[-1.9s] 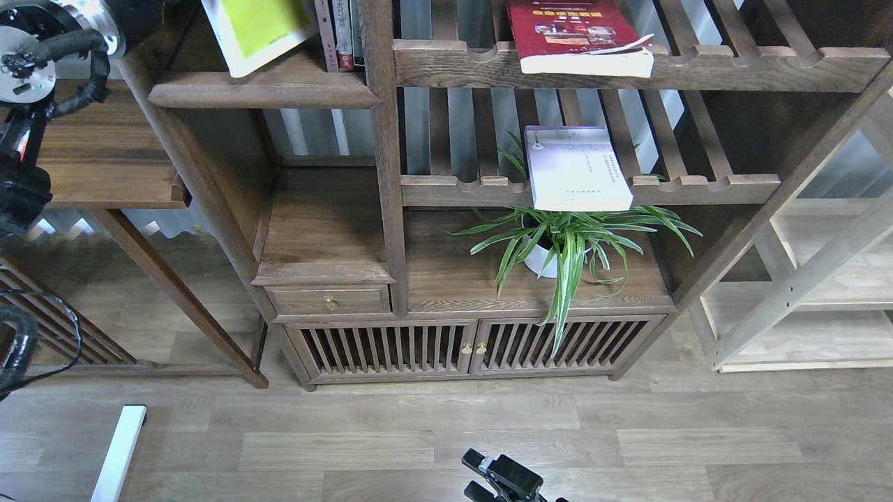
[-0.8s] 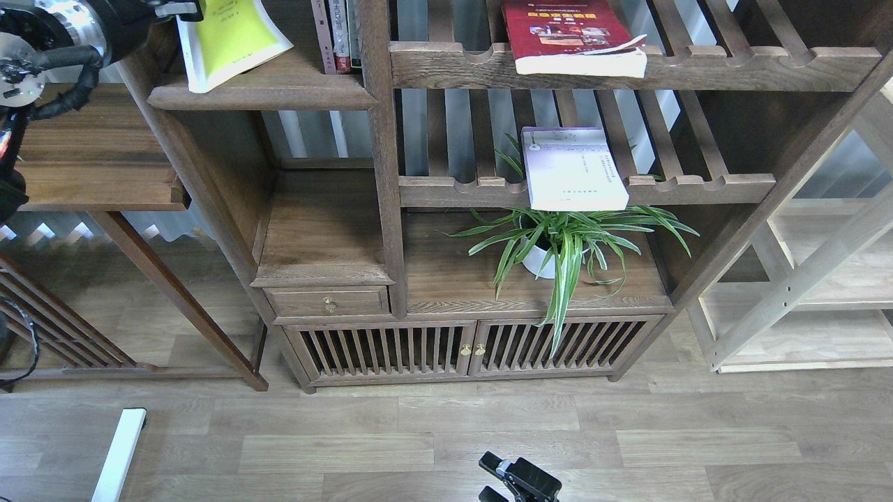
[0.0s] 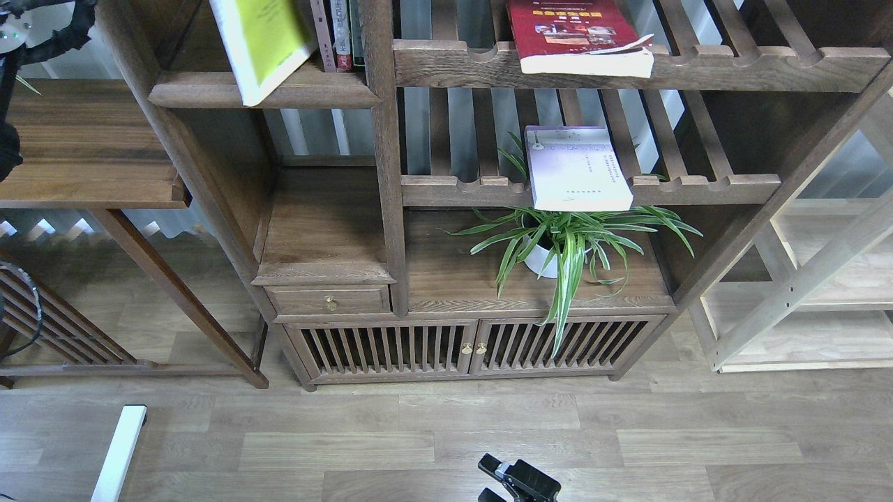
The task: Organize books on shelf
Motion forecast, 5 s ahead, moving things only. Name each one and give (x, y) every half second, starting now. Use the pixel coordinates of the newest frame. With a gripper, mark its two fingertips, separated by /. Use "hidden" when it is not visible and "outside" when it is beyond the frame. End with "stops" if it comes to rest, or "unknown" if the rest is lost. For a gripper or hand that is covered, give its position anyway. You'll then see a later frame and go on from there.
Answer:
yellow-green book: (262, 36) (246, 29) (251, 35) (248, 36) stops
dark maroon book: (322, 31) (314, 29) (321, 31) (294, 28) (256, 24) (248, 24) stops
robot's left gripper: outside outside outside outside/(316, 16) outside/(303, 64) (231, 76)/(295, 132) (253, 138)/(315, 186) (248, 249)/(304, 285) (255, 284)/(310, 311) (242, 310)/(297, 334) (238, 319)/(294, 342)
robot's right gripper: (494, 461)/(463, 497) (494, 457)/(463, 494) (497, 453)/(466, 490) (498, 446)/(467, 481) (515, 422)/(482, 455) (517, 388)/(483, 419) (530, 361)/(494, 396) (528, 311)/(488, 349) (554, 257)/(507, 293) (574, 247)/(526, 267) (597, 250)/(548, 264)

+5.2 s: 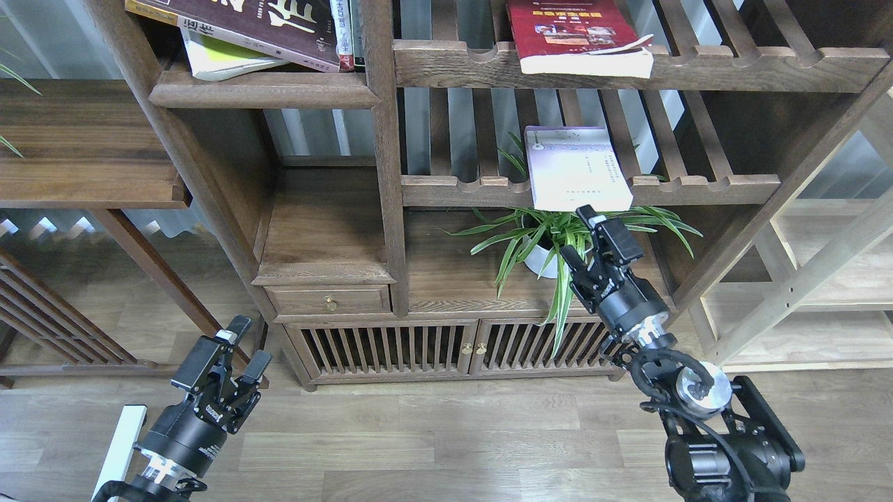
pale lavender-white book: (576, 169) (576, 169) (576, 169) (576, 169) (576, 169) (576, 169) (577, 171) (578, 174) (572, 187) (573, 213) (578, 271)
robot's left gripper: (238, 323)/(293, 345) (235, 324)/(291, 346) (231, 324)/(287, 346) (228, 328)/(284, 350) (225, 331)/(281, 353) (221, 331)/(277, 352) (221, 331)/(277, 352) (221, 331)/(277, 353) (218, 322)/(274, 344) (222, 313)/(276, 335) (228, 301)/(280, 327)
robot's right gripper: (592, 222)/(543, 238) (587, 203)/(538, 220) (590, 208)/(542, 223) (591, 198)/(543, 211) (590, 186)/(554, 195) (585, 186)/(555, 193) (584, 184)/(566, 188) (583, 193)/(571, 195) (577, 208)/(566, 210) (581, 237)/(570, 239) (588, 296)/(576, 298)

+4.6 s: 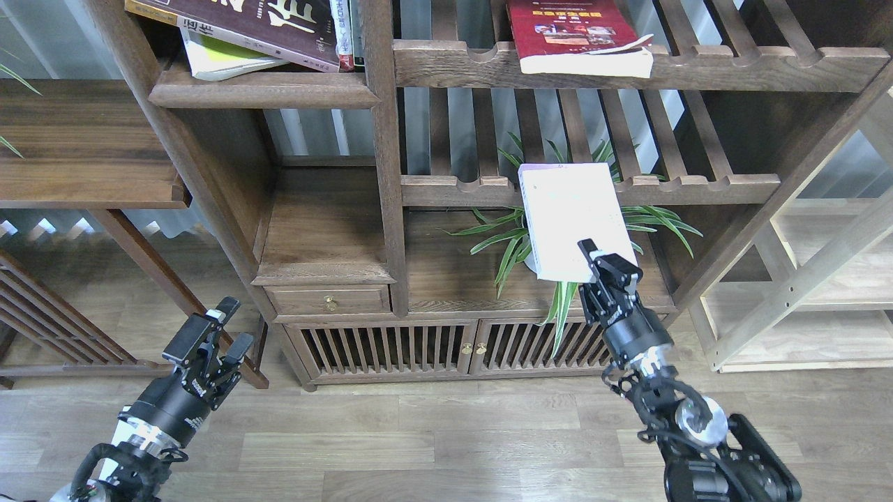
pale lavender-white book: (575, 222) (579, 291) (560, 354) (500, 386) (455, 401) (428, 410) (423, 411) (415, 416) (404, 426) (396, 422) (395, 416)
robot's left gripper: (225, 304)/(278, 328) (233, 305)/(284, 332) (262, 322)/(309, 353) (331, 369)/(369, 406) (365, 383)/(398, 421) (384, 391)/(414, 427) (392, 384)/(414, 406) (390, 404)/(412, 429) (373, 411)/(394, 438) (376, 418)/(390, 437) (360, 400)/(373, 418)
robot's right gripper: (583, 251)/(571, 253) (587, 318)/(575, 321) (571, 375)/(560, 378) (519, 403)/(508, 409) (468, 414)/(457, 423) (445, 432)/(434, 443) (444, 431)/(432, 442) (434, 429)/(424, 442) (421, 450)/(411, 464) stops

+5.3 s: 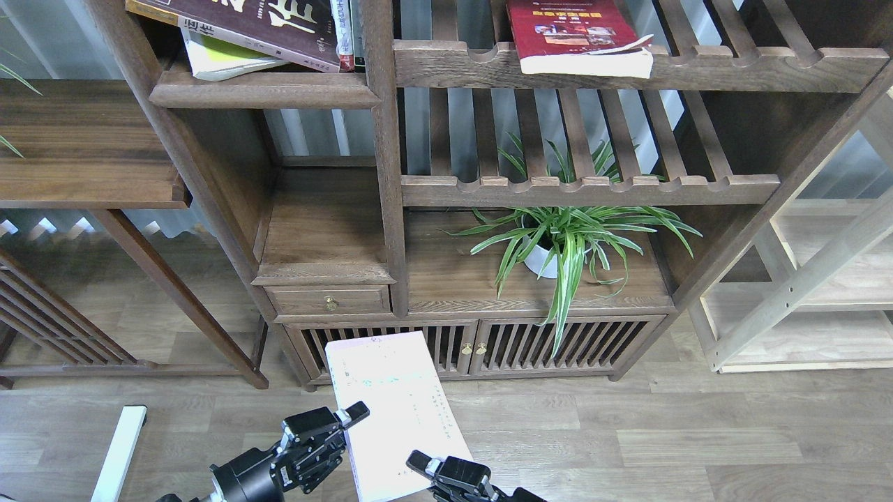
pale lavender-white book: (396, 416) (394, 417) (389, 414) (384, 411) (373, 422) (355, 403) (330, 354) (236, 232) (163, 133) (153, 14) (178, 11)
robot's left gripper: (367, 407)/(382, 428) (371, 413)/(384, 431) (369, 415)/(379, 429) (363, 425)/(378, 447) (368, 419)/(379, 434) (353, 400)/(362, 412) (325, 351)/(334, 363) (247, 244)/(258, 259) (178, 160)/(193, 176) outside/(132, 4) outside
robot's right gripper: (414, 454)/(403, 470) (412, 465)/(401, 481) (412, 467)/(401, 484) (411, 424)/(401, 439) (397, 452)/(386, 471) (448, 421)/(431, 445) (498, 436)/(477, 457) (513, 435)/(491, 455) (520, 430)/(498, 449) (529, 430)/(507, 450) (528, 442)/(506, 462)

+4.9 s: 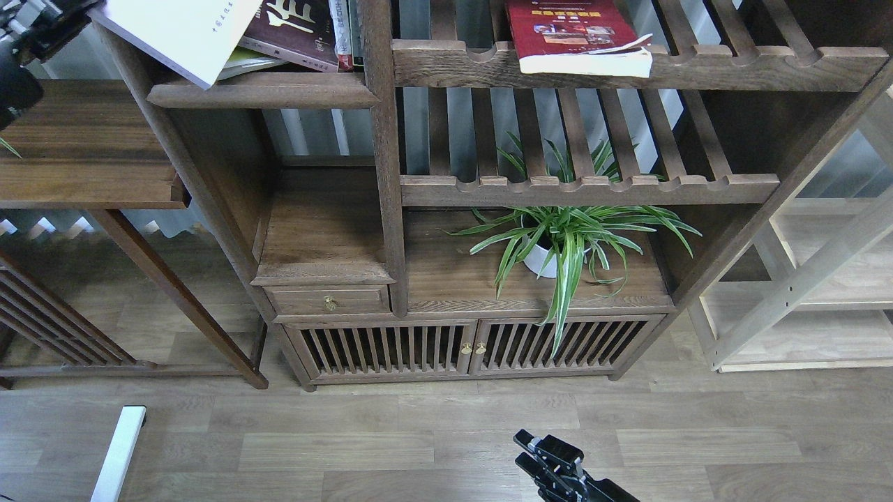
pale lavender-white book: (174, 11) (212, 9) (237, 6) (258, 7) (275, 10) (282, 13) (290, 17) (296, 20) (290, 20) (285, 15) (289, 12)
robot's left gripper: outside outside outside outside outside outside/(272, 25) outside outside outside/(248, 7) outside/(264, 25) outside/(258, 13)
robot's right gripper: (528, 440)/(506, 459) (538, 452)/(515, 472) (567, 469)/(544, 486) (585, 484)/(561, 501) (579, 495)/outside outside outside outside outside outside outside

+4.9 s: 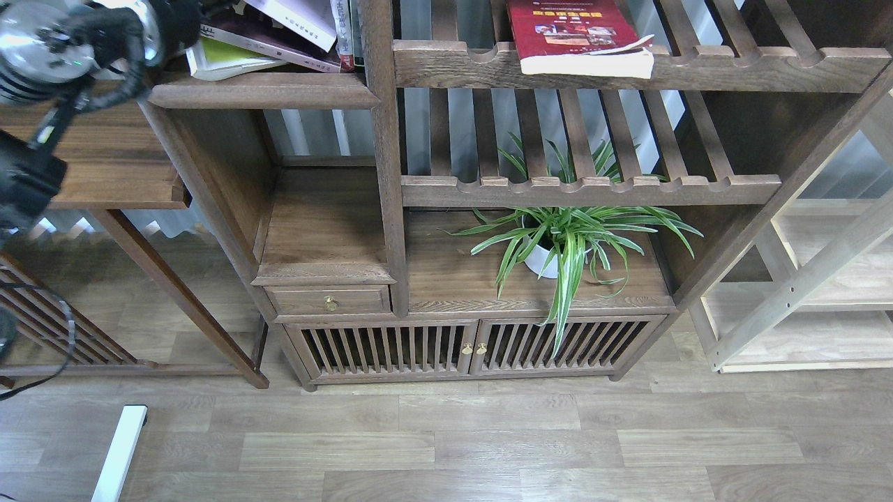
pale lavender-white book: (293, 11) (267, 15) (258, 17) stops
robot's left gripper: outside/(271, 24) outside/(222, 71) (197, 62)/(251, 144) (204, 178)/(262, 228) (237, 351)/(281, 381) (269, 370)/(311, 400) (265, 372)/(307, 402) (267, 369)/(308, 400) (263, 368)/(304, 399) (254, 371)/(296, 401) (250, 377)/(292, 407)
robot's right gripper: outside outside (582, 486)/outside (581, 360)/(546, 381) (572, 302)/(532, 331) (598, 166)/(552, 192) (625, 110)/(574, 135) (611, 42)/(556, 73) (556, 59)/(504, 89) (565, 56)/(516, 82) (596, 29)/(549, 48)

